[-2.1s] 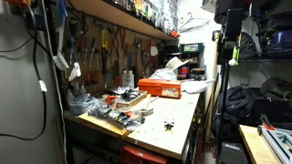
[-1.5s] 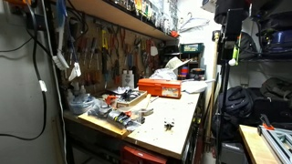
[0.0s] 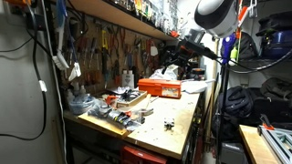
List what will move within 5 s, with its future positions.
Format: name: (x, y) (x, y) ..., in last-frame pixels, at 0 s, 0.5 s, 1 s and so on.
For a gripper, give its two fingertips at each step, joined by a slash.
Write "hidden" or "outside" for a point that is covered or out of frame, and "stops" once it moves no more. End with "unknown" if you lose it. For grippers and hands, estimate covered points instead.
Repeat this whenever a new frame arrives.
gripper: (178, 80)/(163, 75) (175, 83)/(161, 78) (176, 83)/(162, 79) (177, 88)/(163, 84) (173, 93)/(159, 91) (166, 97)/(156, 95) (163, 98)/(154, 96) (161, 98)/(154, 97) (160, 99)/(154, 98) (158, 100)/(155, 99) (157, 100)/(156, 100)

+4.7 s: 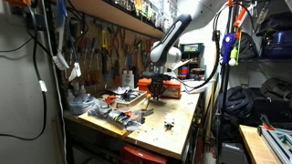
thin pen-like tool with black end: (154, 100) (155, 100) (156, 101) (157, 103) (164, 107) (167, 107) (168, 107) (169, 107) stops
gripper: (158, 100)/(154, 99) (157, 100)/(156, 100) (157, 101)/(156, 101) (158, 103)/(157, 103) (165, 105)/(163, 105) (168, 104)/(166, 105) (168, 105)/(166, 105) (169, 105)/(168, 106) (173, 104)/(173, 105) (173, 106)/(172, 107) (170, 107)/(169, 108)

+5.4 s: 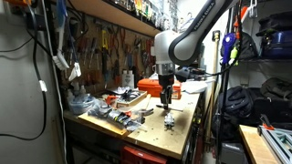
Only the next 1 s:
gripper: (169, 104)/(166, 109) (168, 90)/(162, 97) (172, 76)/(164, 80)

